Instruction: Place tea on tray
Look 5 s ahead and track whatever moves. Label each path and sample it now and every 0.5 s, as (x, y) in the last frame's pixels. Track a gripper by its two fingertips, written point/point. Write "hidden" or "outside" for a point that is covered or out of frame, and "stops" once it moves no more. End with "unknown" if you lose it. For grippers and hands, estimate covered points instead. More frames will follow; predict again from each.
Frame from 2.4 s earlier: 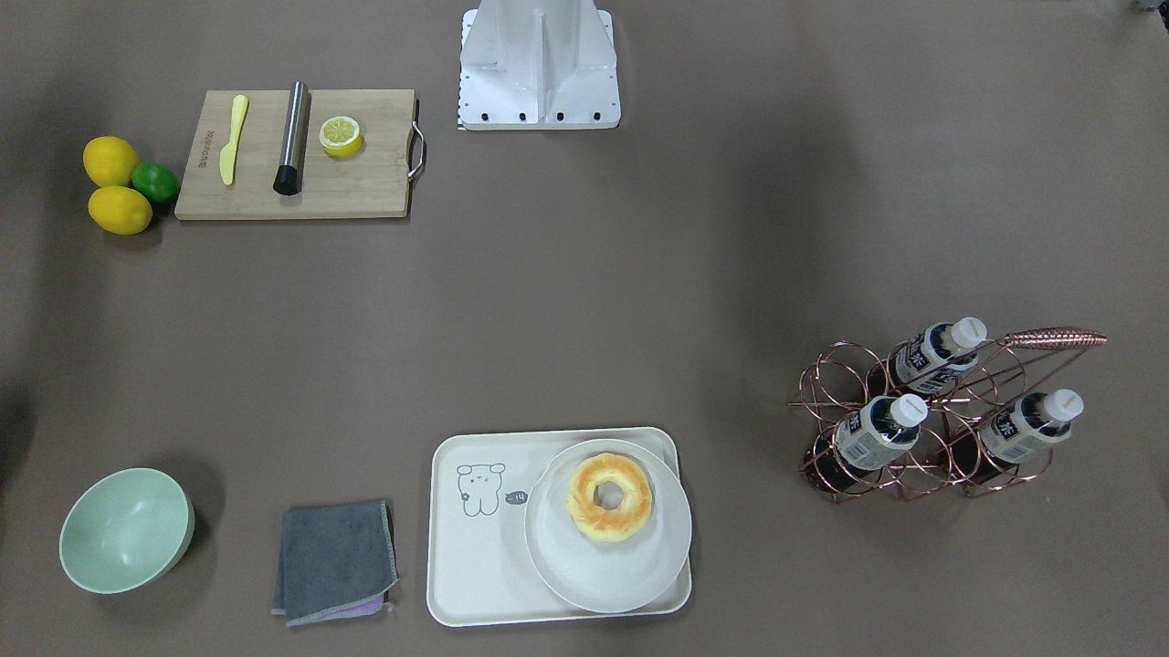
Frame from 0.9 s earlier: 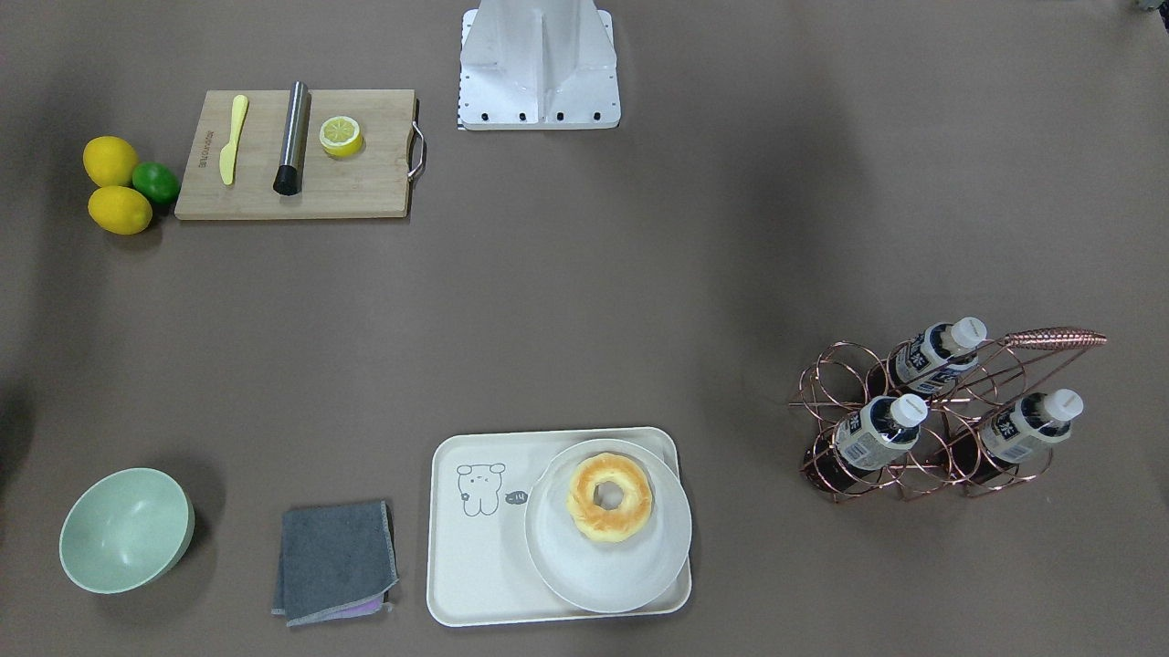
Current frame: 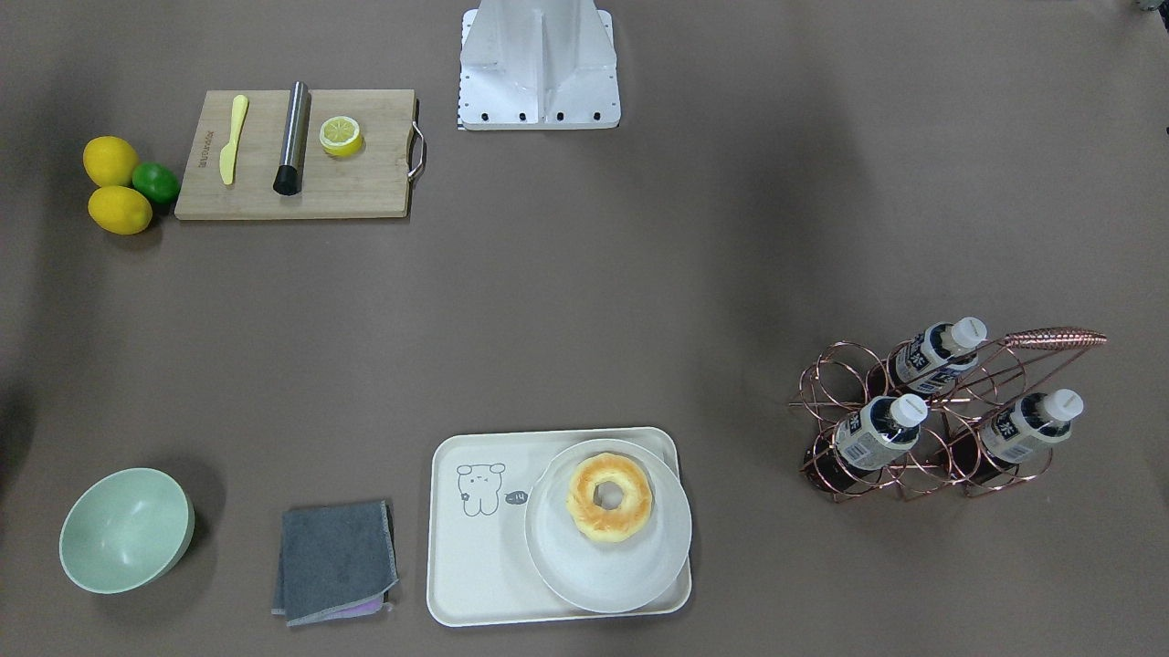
tea bottle with white cap: (926, 361) (926, 361) (926, 361) (926, 361) (926, 361) (926, 361) (926, 361) (931, 360) (940, 358) (937, 349) (857, 301)
robot's left gripper: outside outside/(1122, 137) (1099, 212)/(1018, 202) (1020, 286)/(942, 280) (990, 324)/(923, 317) (980, 330)/(928, 325) (981, 334)/(929, 328) (986, 340)/(940, 335) (984, 344)/(952, 341) (1013, 325)/(982, 324) (1036, 271)/(1001, 270)

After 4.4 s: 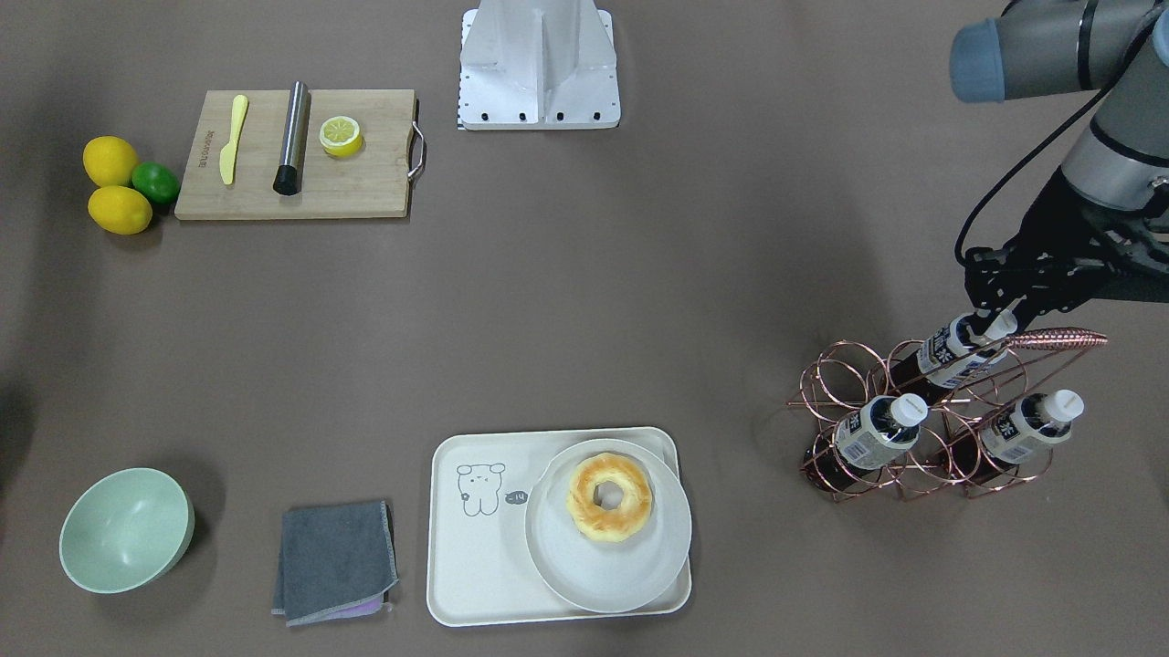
tea bottle with white cap: (948, 356) (868, 308) (789, 259) (703, 218) (603, 193) (568, 188) (561, 190) stops
robot's left gripper: (1007, 331)/(977, 329) (1034, 280)/(1001, 279) (931, 215)/(900, 216) (726, 167)/(698, 170) (611, 145)/(585, 148) (581, 151)/(556, 154) (573, 152)/(548, 155) (573, 153)/(547, 155) (595, 148)/(541, 151) (735, 179)/(663, 182) (932, 212)/(854, 207)
robot's right gripper: outside outside outside outside outside outside outside outside outside (132, 207)/(51, 236) (353, 180)/(276, 200)

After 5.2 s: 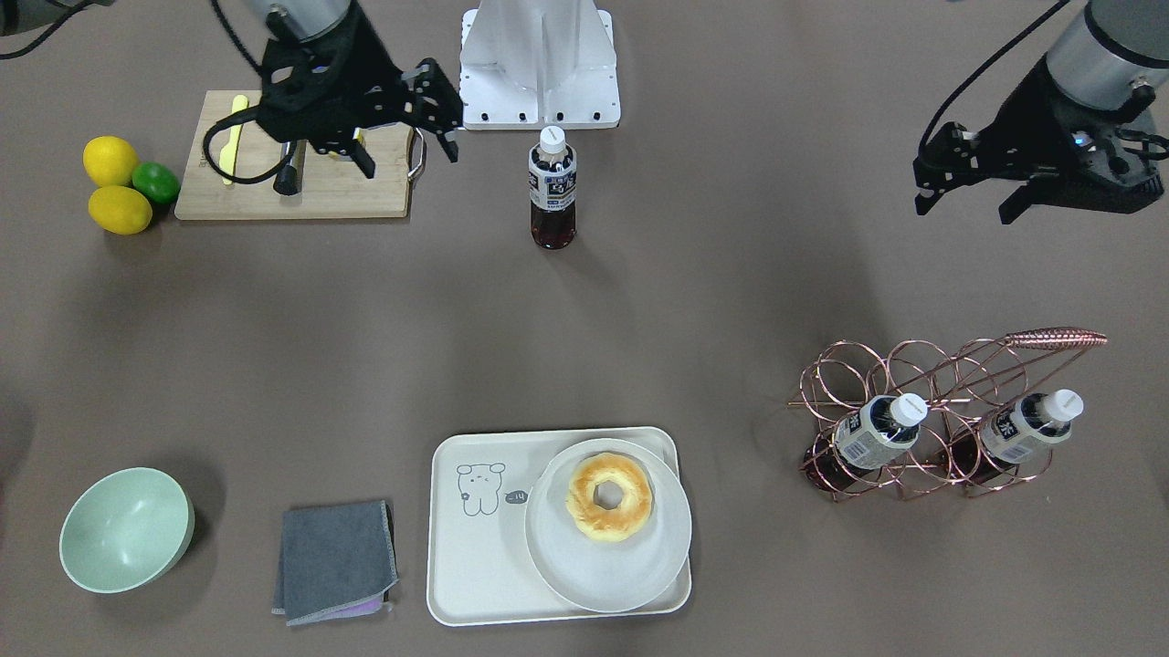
tea bottle with white cap: (553, 192) (553, 192) (553, 192) (552, 190) (551, 188) (550, 186) (496, 293) (469, 400) (454, 486) (459, 500) (462, 513)
robot's left gripper: (995, 218)/(918, 209) (1027, 219)/(948, 207) (1021, 212)/(941, 198) (1022, 207)/(942, 193) (1025, 196)/(946, 182) (1028, 192)/(949, 179) (1069, 168)/(991, 158) (1135, 139)/(1057, 135) (1147, 123)/(1069, 119) stops
robot's right gripper: (446, 162)/(369, 177) (573, 143)/(497, 151) (596, 151)/(526, 155) (585, 152)/(526, 155) (571, 150)/(535, 151) (565, 136)/(538, 137) (508, 226)/(478, 228) (494, 398)/(461, 402) (461, 453)/(428, 458) (469, 474)/(437, 479) (479, 484)/(444, 490)

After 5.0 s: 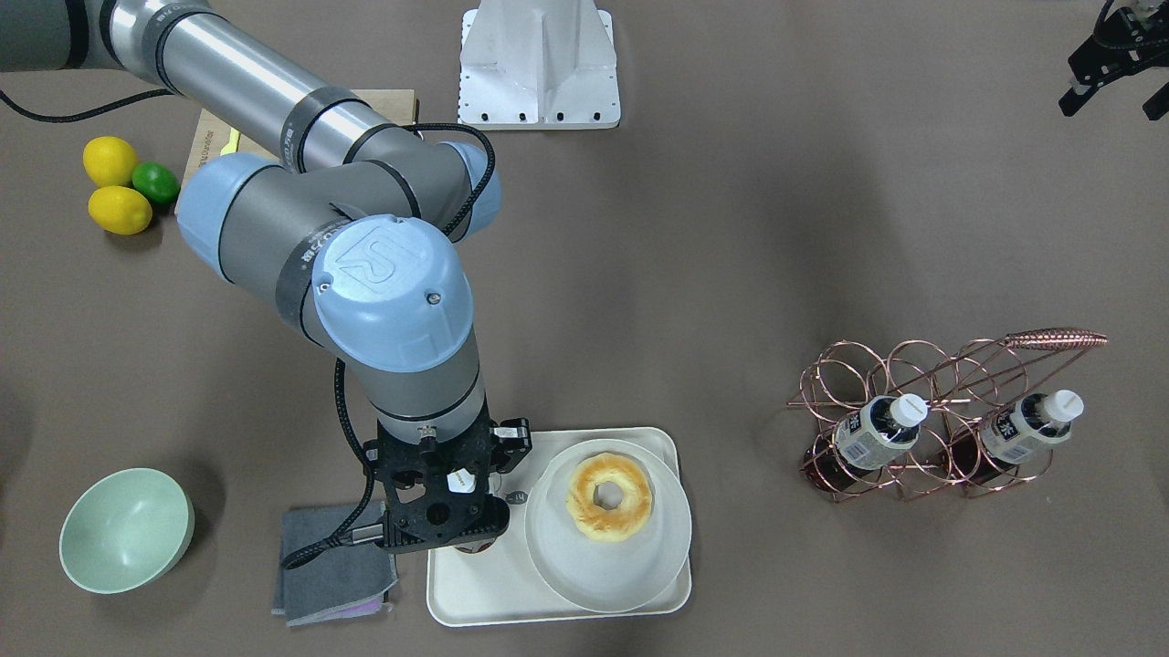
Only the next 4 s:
robot's left gripper: (1146, 115)/(1068, 110) (1152, 116)/(1074, 111) outside/(1122, 111) outside outside outside outside/(1151, 200) outside outside
robot's right gripper: (478, 485)/(444, 490) (467, 452)/(378, 465) (224, 381)/(118, 400) outside outside outside outside stops

